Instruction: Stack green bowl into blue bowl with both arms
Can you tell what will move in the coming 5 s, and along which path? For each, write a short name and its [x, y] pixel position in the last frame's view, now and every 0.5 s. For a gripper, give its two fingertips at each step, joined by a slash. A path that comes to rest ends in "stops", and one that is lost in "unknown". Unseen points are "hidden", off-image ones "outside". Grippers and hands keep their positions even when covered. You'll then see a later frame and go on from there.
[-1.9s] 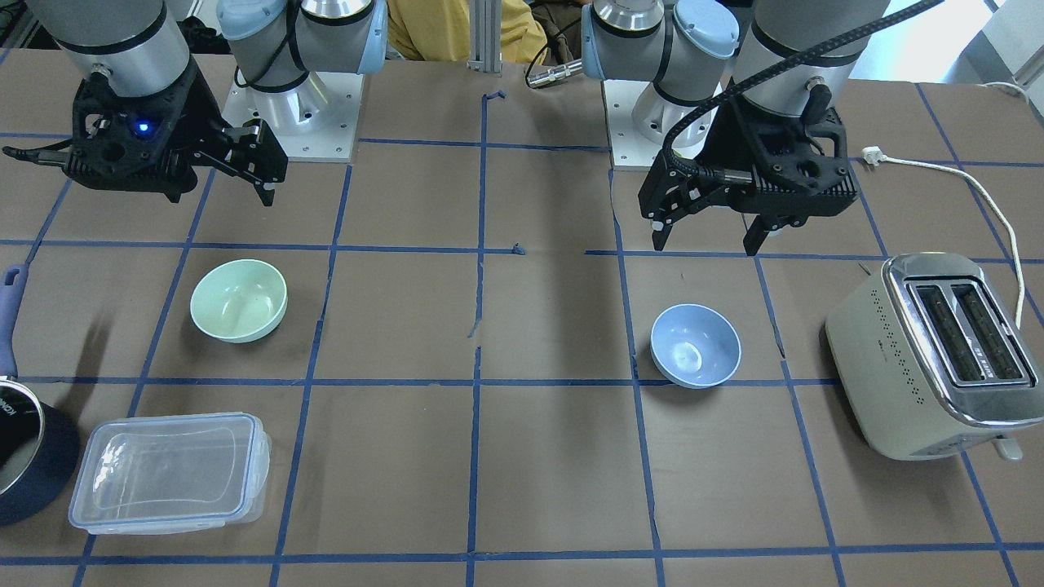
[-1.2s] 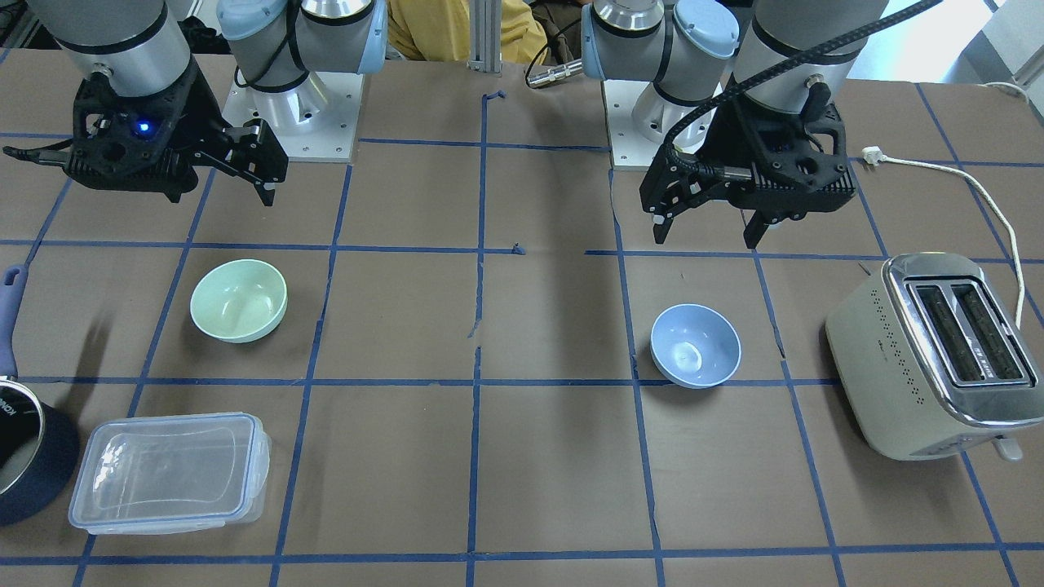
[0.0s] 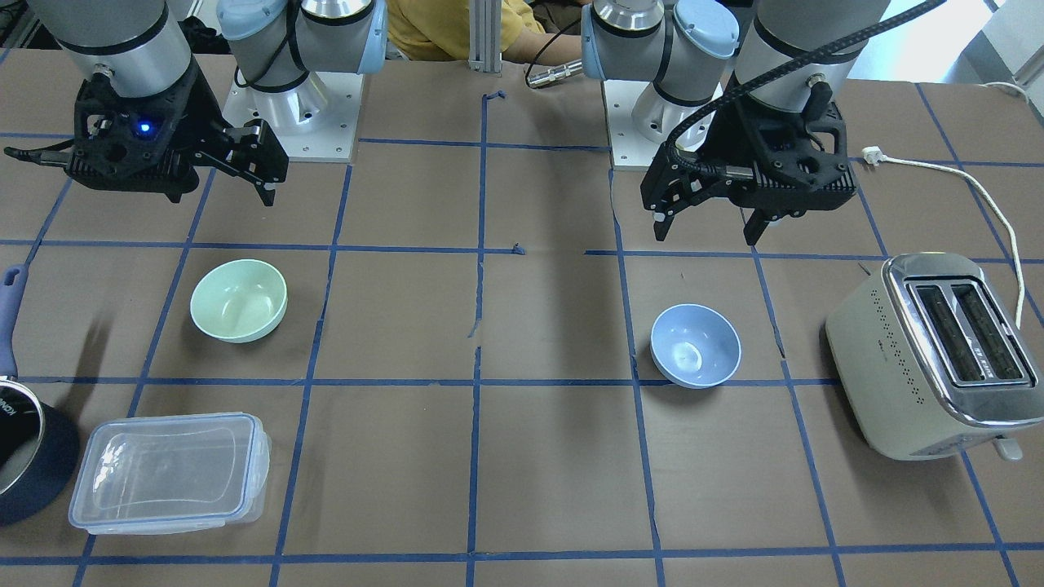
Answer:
blue bowl: [695, 346] [695, 346] [695, 346] [695, 346] [695, 346] [695, 346] [695, 346] [695, 346] [688, 343] [667, 347] [625, 355]
robot's left gripper: [748, 234]/[665, 233] [749, 232]/[667, 231] [749, 232]/[666, 231] [749, 232]/[667, 231] [749, 233]/[667, 231] [756, 237]/[676, 235] [812, 285]/[745, 286] [777, 329]/[721, 329] [750, 338]/[714, 338] [720, 340]/[718, 340] [625, 350]/[623, 351]
robot's right gripper: [270, 201]/[185, 198] [270, 201]/[185, 198] [270, 202]/[184, 199] [269, 202]/[184, 199] [270, 202]/[185, 199] [271, 205]/[187, 201] [266, 233]/[188, 228] [271, 297]/[202, 291] [296, 299]/[233, 297] [303, 307]/[244, 306] [299, 314]/[254, 312]

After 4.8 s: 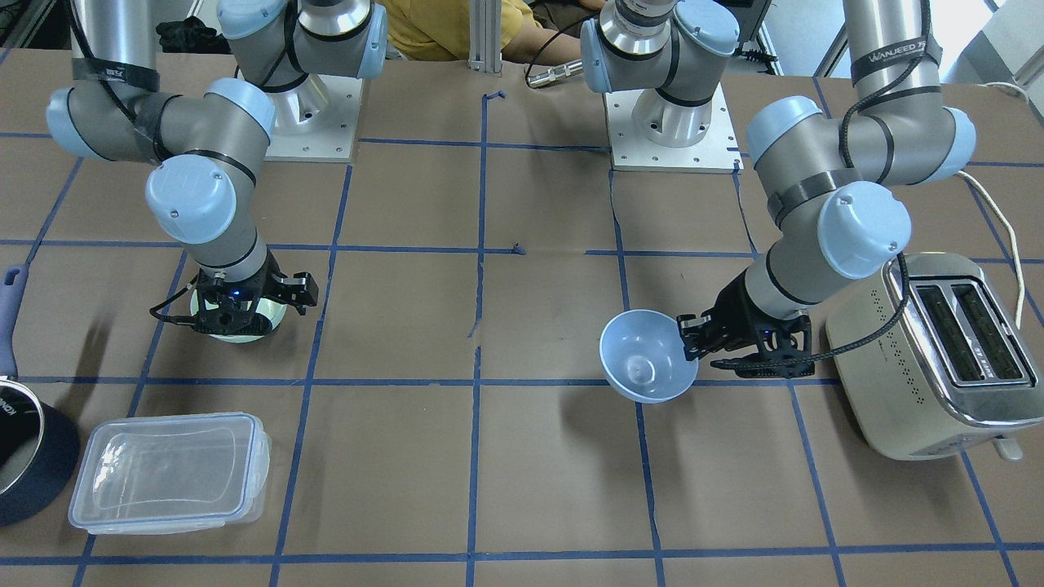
green bowl: [238, 300] [228, 309] [217, 319] [233, 327] [295, 333] [384, 342] [432, 340] [461, 334] [474, 338] stops
blue bowl: [648, 355] [584, 353] [520, 350] [480, 349] stops
robot's left gripper: [674, 351]/[672, 351] [552, 340]/[549, 340] [526, 330]/[524, 330] [535, 342]/[515, 344] [654, 319]/[584, 315] [755, 244]/[673, 239] [754, 254]/[673, 250] stops
robot's right gripper: [303, 311]/[248, 310] [282, 315]/[273, 315] [270, 320]/[267, 320] [279, 322]/[276, 322] [333, 326]/[330, 326] [448, 357]/[445, 356] [500, 342]/[496, 341] [516, 342]/[513, 341] [527, 349]/[511, 344] [521, 357]/[460, 341] [402, 338]/[322, 333]

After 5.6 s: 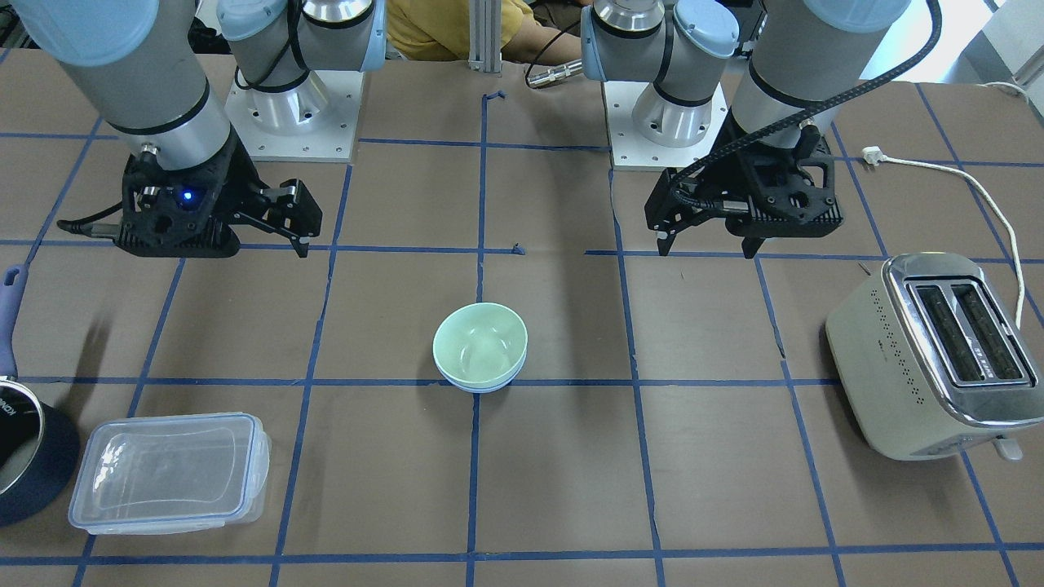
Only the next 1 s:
robot's right gripper: [304, 250]/[223, 250] [301, 214]/[223, 211] [281, 199]/[202, 194]

